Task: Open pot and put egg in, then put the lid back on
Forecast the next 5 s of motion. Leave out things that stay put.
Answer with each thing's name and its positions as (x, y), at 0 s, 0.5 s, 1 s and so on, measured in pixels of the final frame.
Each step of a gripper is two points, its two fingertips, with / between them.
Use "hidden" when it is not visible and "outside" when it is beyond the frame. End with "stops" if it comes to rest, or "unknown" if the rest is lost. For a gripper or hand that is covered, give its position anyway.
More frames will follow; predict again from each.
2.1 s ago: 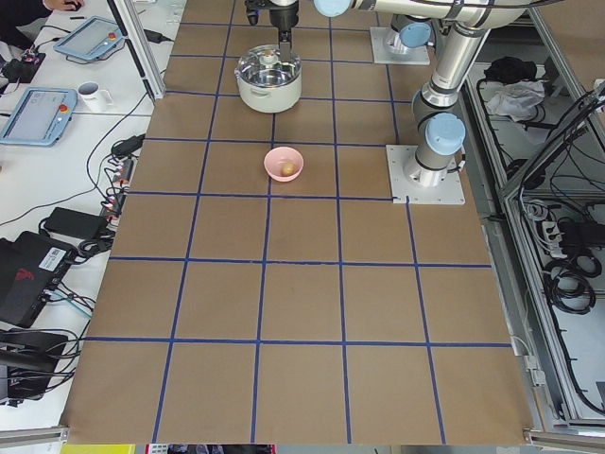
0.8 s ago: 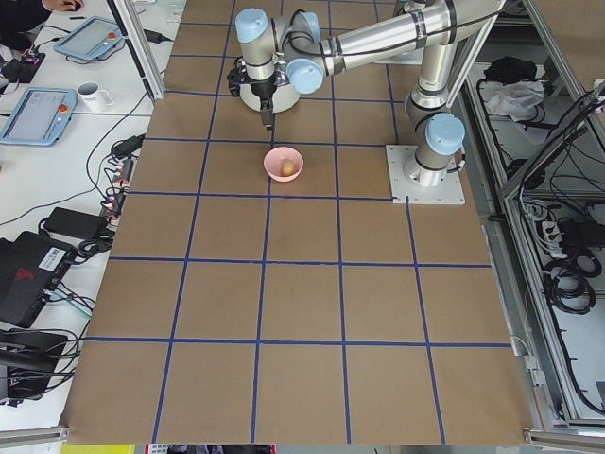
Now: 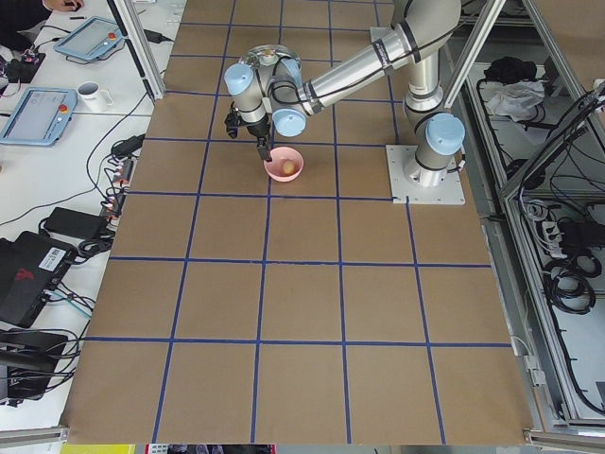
brown egg: (287, 168) (287, 168) (287, 168) (287, 168) (287, 168) (286, 163) (278, 138) (271, 114) (269, 95) (271, 78) (271, 75)
glass pot lid: (268, 65) (268, 65) (268, 65) (268, 65) (268, 65) (268, 60) (265, 39) (263, 19) hidden hidden hidden
robot's left gripper: (270, 161)/(270, 141) (284, 169)/(282, 150) (289, 172)/(287, 153) (290, 176)/(288, 156) (291, 176)/(290, 160) (291, 175)/(290, 162) (285, 167)/(283, 153) (274, 130)/(273, 116) (268, 87)/(268, 75) (271, 78)/(271, 66) (273, 86)/(274, 75)
robot's right gripper: outside (267, 9)/outside (264, 40)/(271, 27) (267, 60)/(273, 45) (268, 62)/(273, 51) (268, 59)/(271, 51) (266, 35)/(269, 27) (265, 6)/outside outside outside outside

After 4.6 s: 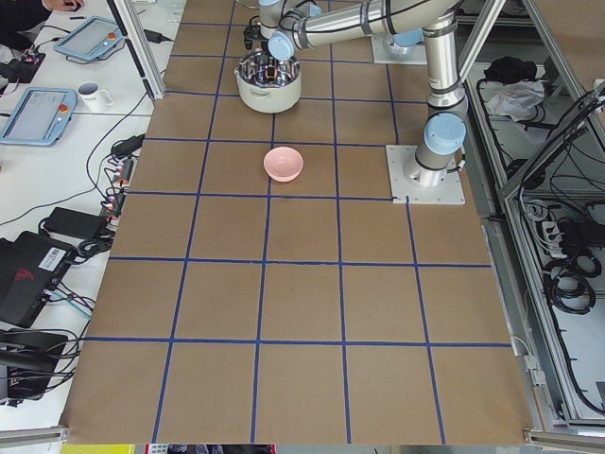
glass pot lid: hidden hidden hidden hidden hidden hidden (264, 41) (265, 53) (266, 62) stops
robot's left gripper: (272, 80)/(273, 68) (273, 87)/(274, 75) (272, 85)/(273, 70) (274, 72)/(275, 55) (287, 55)/(287, 37) (299, 58)/(298, 38) (299, 70)/(297, 51) stops
robot's right gripper: outside outside outside outside outside outside (266, 27)/(269, 19) (267, 52)/(271, 44) (268, 57)/(272, 50) stops

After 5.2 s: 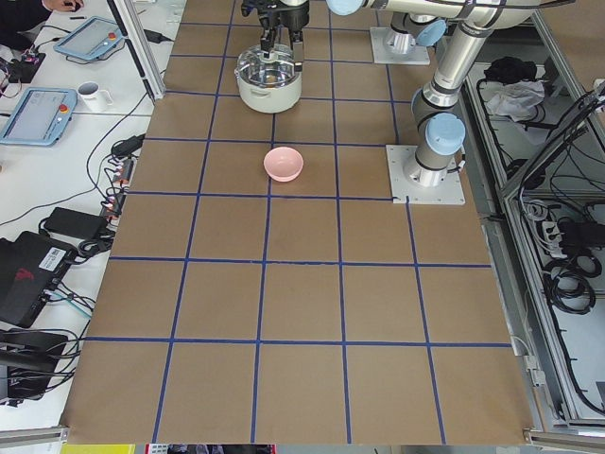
robot's right gripper: (269, 58)/(273, 51) (269, 59)/(273, 51) (268, 59)/(273, 51) (263, 53)/(269, 42) (269, 11)/outside outside stops

